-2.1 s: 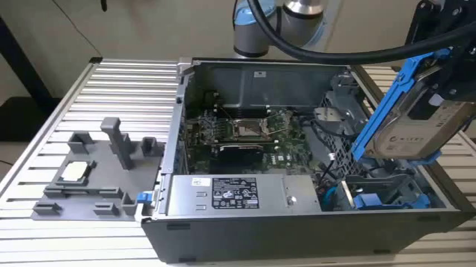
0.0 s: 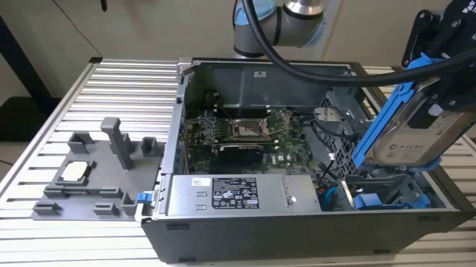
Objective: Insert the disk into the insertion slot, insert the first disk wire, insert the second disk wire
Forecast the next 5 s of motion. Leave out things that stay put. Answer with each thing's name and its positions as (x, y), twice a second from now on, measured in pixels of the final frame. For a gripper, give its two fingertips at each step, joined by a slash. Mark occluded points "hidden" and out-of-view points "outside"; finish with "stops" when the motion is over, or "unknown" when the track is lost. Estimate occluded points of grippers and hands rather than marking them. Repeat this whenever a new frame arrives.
hard disk in blue caddy: (420, 121) (420, 123) (420, 124) (420, 125) (421, 127) (421, 129) (421, 131) (419, 133) (418, 137) (417, 141) (414, 145)
gripper: (405, 111)/(416, 124) (405, 113)/(416, 126) (405, 113)/(416, 126) (405, 115)/(416, 128) (406, 117)/(417, 130) (406, 119)/(416, 132) (405, 121)/(415, 134) (404, 124)/(414, 137) (403, 128)/(414, 141) (400, 133)/(410, 146) (397, 137)/(406, 150)

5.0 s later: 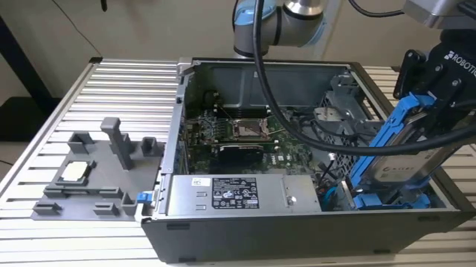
hard disk in blue caddy: (414, 145) (413, 148) (411, 150) (409, 153) (407, 156) (404, 160) (402, 164) (399, 167) (396, 170) (370, 201) (364, 208)
gripper: (397, 137)/(406, 150) (394, 140)/(404, 153) (394, 141)/(404, 154) (393, 143)/(402, 156) (391, 146)/(400, 159) (388, 150)/(397, 163) (385, 154)/(393, 167) (382, 158)/(390, 171) (381, 159)/(389, 172) (380, 156)/(391, 174) (386, 145)/(400, 167)

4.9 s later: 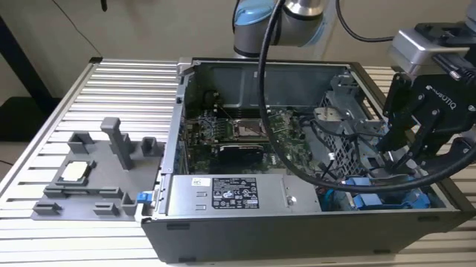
gripper: (384, 148)/(398, 169) (389, 143)/(404, 164) (397, 141)/(412, 162) (402, 138)/(417, 158) (399, 134)/(414, 153) (396, 134)/(410, 152) (393, 135)/(408, 153) (393, 137)/(407, 154) (398, 143)/(402, 148) stops

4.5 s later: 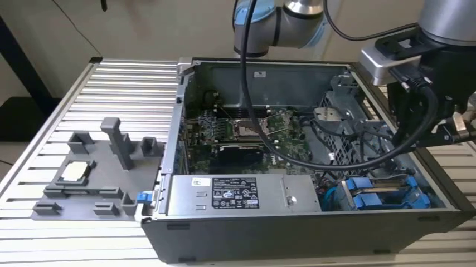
gripper: (400, 144)/(404, 148) (399, 146)/(402, 151) (398, 147)/(401, 152) (398, 148)/(402, 152) (399, 148)/(403, 152) (400, 148)/(404, 152) (400, 148)/(404, 152) (399, 148)/(403, 153) (398, 152)/(402, 156) (399, 156)/(402, 161) (399, 159)/(403, 164)

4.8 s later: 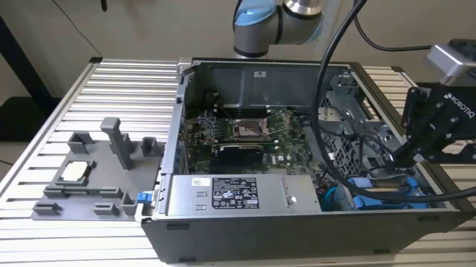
gripper: (399, 158)/(403, 163) (400, 160)/(404, 166) (398, 163)/(401, 169) (396, 166)/(399, 172) (394, 169)/(397, 174) (393, 171)/(396, 176) (394, 172)/(398, 177) (395, 172)/(398, 177) (394, 173)/(398, 179) (393, 175)/(396, 180) (398, 166)/(404, 175)

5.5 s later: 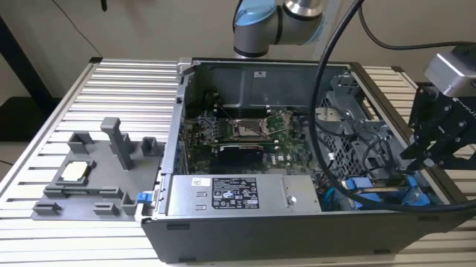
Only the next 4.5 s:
gripper: (406, 157)/(413, 167) (415, 148)/(422, 158) (416, 147)/(423, 157) (411, 141)/(418, 151) (398, 134)/(405, 143) (383, 128)/(388, 136) (376, 128)/(381, 136) (373, 129)/(379, 137) (367, 130)/(373, 138) (364, 130)/(370, 138)

